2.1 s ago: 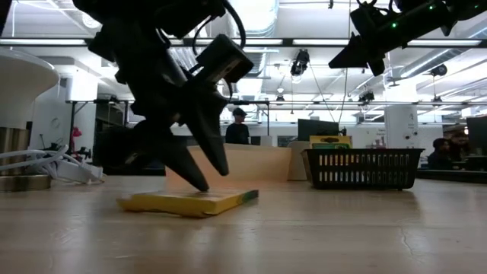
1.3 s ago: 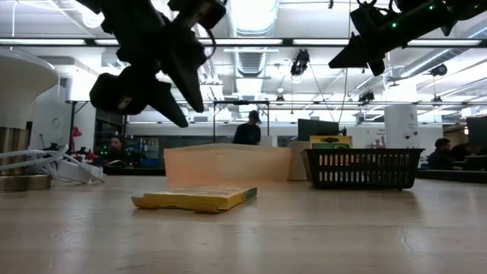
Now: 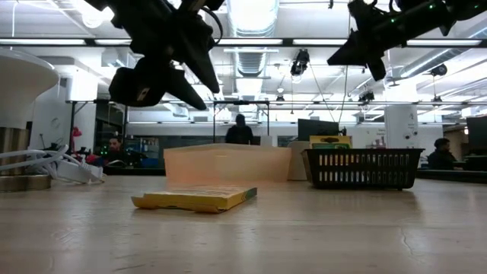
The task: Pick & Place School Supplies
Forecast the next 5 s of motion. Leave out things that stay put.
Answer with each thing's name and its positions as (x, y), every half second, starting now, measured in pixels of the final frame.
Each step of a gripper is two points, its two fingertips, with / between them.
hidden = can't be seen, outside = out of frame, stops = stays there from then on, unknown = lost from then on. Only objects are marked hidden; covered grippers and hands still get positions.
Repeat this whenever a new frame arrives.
robot's left gripper: (204, 104)/(217, 88) (202, 104)/(215, 88) (170, 134)/(184, 119) (169, 144)/(182, 127) (159, 165)/(172, 148) (156, 174)/(169, 159) (159, 174)/(171, 159) (160, 172)/(173, 157) (179, 175)/(192, 157) stops
robot's right gripper: (328, 64)/(328, 64) (327, 2)/(327, 2) (338, 27)/(338, 27) (299, 130)/(299, 130) (251, 151)/(251, 151) (237, 173)/(237, 173) (248, 186)/(248, 186) (238, 172)/(238, 172) (242, 178)/(242, 178) (241, 179)/(241, 179) (226, 155)/(226, 155)

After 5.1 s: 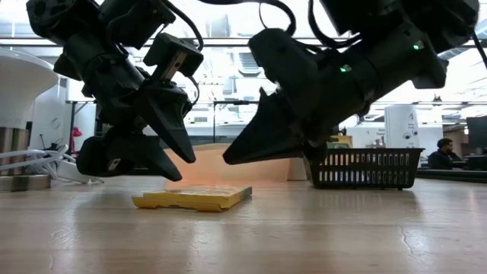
yellow Crayola crayon box: (196, 197) (196, 197) (197, 198) (198, 198) (205, 198) (211, 197) (220, 197) (225, 197) stops
robot's left gripper: (179, 175)/(192, 158) (179, 175)/(192, 158) (179, 175)/(193, 157) (178, 175)/(192, 157) (179, 175)/(193, 158) (179, 175)/(193, 158) (179, 175)/(193, 158) (179, 174)/(195, 156) (185, 197)/(201, 180) (196, 198)/(211, 180) (200, 195)/(215, 177)
robot's right gripper: (229, 157)/(229, 157) (231, 162)/(231, 162) (220, 171)/(220, 171) (229, 190)/(229, 190) (234, 161)/(234, 161) (249, 183)/(249, 183) (267, 202)/(267, 202) (275, 209)/(275, 209) stops

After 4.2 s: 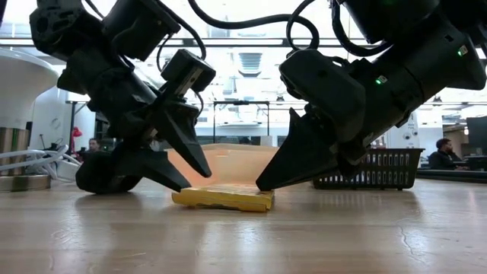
yellow Crayola crayon box: (225, 197) (227, 197) (229, 197) (231, 197) (236, 197) (240, 197) (244, 192) (246, 189) (250, 186) (265, 147) (289, 83)
robot's left gripper: (193, 199)/(208, 182) (197, 197)/(212, 180) (204, 192)/(218, 174) (203, 194)/(217, 176) (205, 191)/(219, 174) (208, 192)/(223, 175) (230, 199)/(246, 180) (231, 198)/(243, 183) (233, 195)/(240, 187) (258, 154)/(264, 145) (284, 62)/(287, 55)
robot's right gripper: (275, 210)/(275, 210) (275, 209)/(275, 209) (275, 208)/(275, 208) (282, 213)/(282, 213) (287, 215)/(287, 215) (297, 218)/(297, 218) (297, 217)/(297, 217) (295, 207)/(295, 207) (289, 43)/(289, 43) outside (337, 1)/(337, 1)

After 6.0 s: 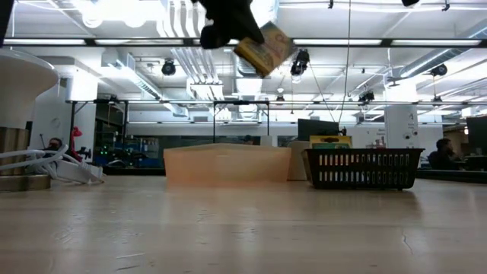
yellow Crayola crayon box: (265, 49) (266, 46) (264, 48) (269, 38) (282, 23) (291, 11) (290, 9) (287, 27) (288, 31) (290, 29) (291, 28)
robot's left gripper: (259, 46)/(260, 43) (259, 43)/(260, 39) (258, 44)/(259, 40) (258, 40)/(259, 36) (282, 12)/(282, 9) (283, 7)/(282, 4) (284, 4)/(283, 1) (277, 24)/(276, 21) (279, 27)/(278, 24) stops
robot's right gripper: outside outside outside outside/(330, 15) outside/(328, 14) outside outside/(308, 1) outside outside outside/(305, 2) (300, 7)/(302, 15)

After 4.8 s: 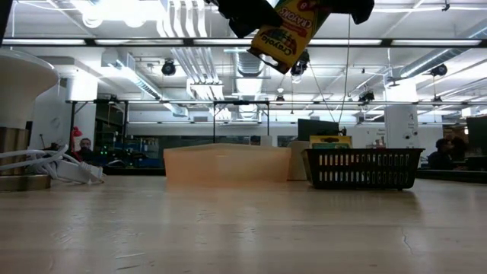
yellow Crayola crayon box: (291, 28) (291, 29) (291, 29) (291, 29) (291, 29) (286, 14) (279, 2) (273, 0) hidden hidden hidden
robot's left gripper: (280, 25)/(280, 22) (281, 24)/(280, 21) (281, 26)/(280, 23) (281, 29)/(280, 23) (281, 33)/(279, 23) (270, 15)/outside outside outside (250, 3)/outside (269, 5)/outside outside
robot's right gripper: (302, 1)/(304, 10) (300, 10)/(301, 14) (300, 11)/(300, 12) (300, 11)/(300, 12) (300, 11)/(300, 12) (300, 12)/(301, 13) outside outside stops

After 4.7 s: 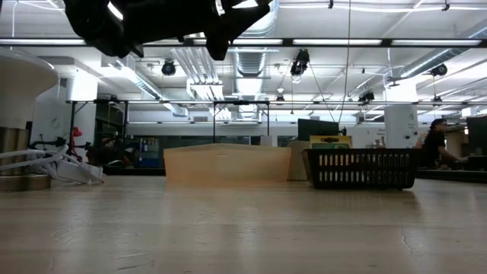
yellow Crayola crayon box: hidden hidden hidden hidden hidden hidden (287, 35) (285, 59) (300, 98) (297, 123) (277, 132)
black plastic basket: (362, 168) (362, 168) (362, 168) (362, 168) (362, 168) (362, 168) (362, 168) (362, 168) (362, 168) (349, 163) (319, 165)
yellow and green crayon box: (331, 158) (331, 158) (331, 158) (331, 158) (331, 158) (331, 158) (331, 158) (331, 158) (331, 158) (329, 155) (318, 157)
robot's left gripper: (269, 6)/outside outside outside outside outside (272, 7)/(272, 3) (268, 48)/(268, 45) (257, 64)/(257, 63) (274, 101)/(275, 100) (281, 114)/(281, 113) (242, 124)/(242, 123)

